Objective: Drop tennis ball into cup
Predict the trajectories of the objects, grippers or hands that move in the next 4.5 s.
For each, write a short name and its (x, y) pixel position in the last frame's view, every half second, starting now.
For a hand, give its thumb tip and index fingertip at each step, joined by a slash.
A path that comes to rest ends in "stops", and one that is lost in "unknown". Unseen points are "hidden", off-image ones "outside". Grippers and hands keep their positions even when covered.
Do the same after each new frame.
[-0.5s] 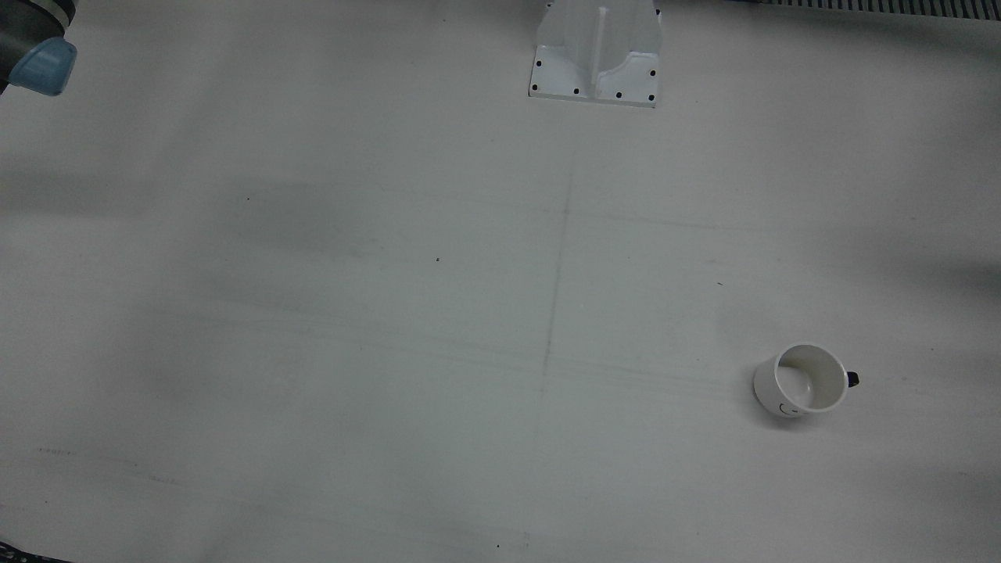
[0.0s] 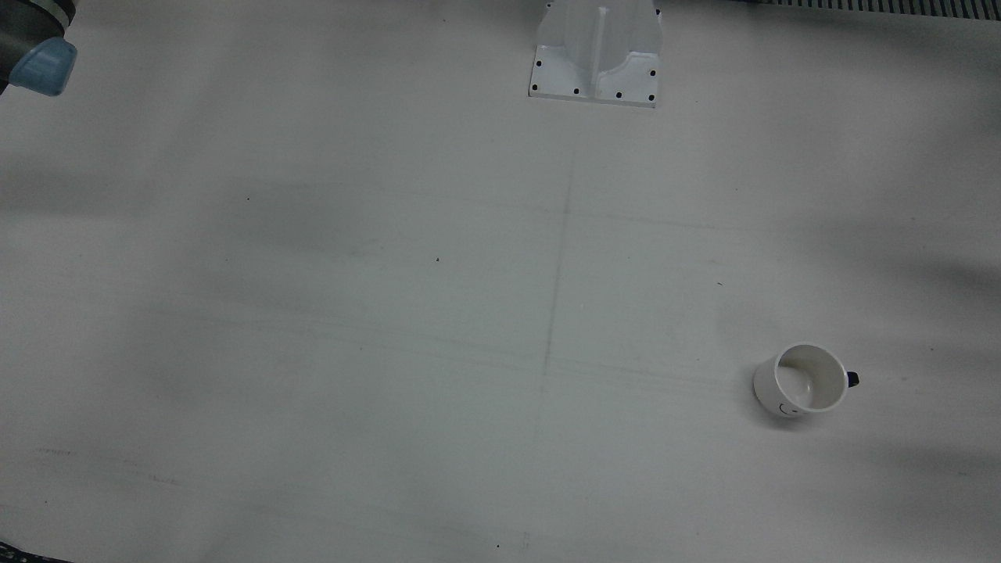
yellow tennis ball: hidden hidden hidden hidden (964, 343) (911, 349) (831, 368) (798, 378) stops
white and black robot hand: outside outside outside outside (897, 323)/(900, 354) (861, 323)/(865, 369) (856, 321)/(875, 430) outside outside outside

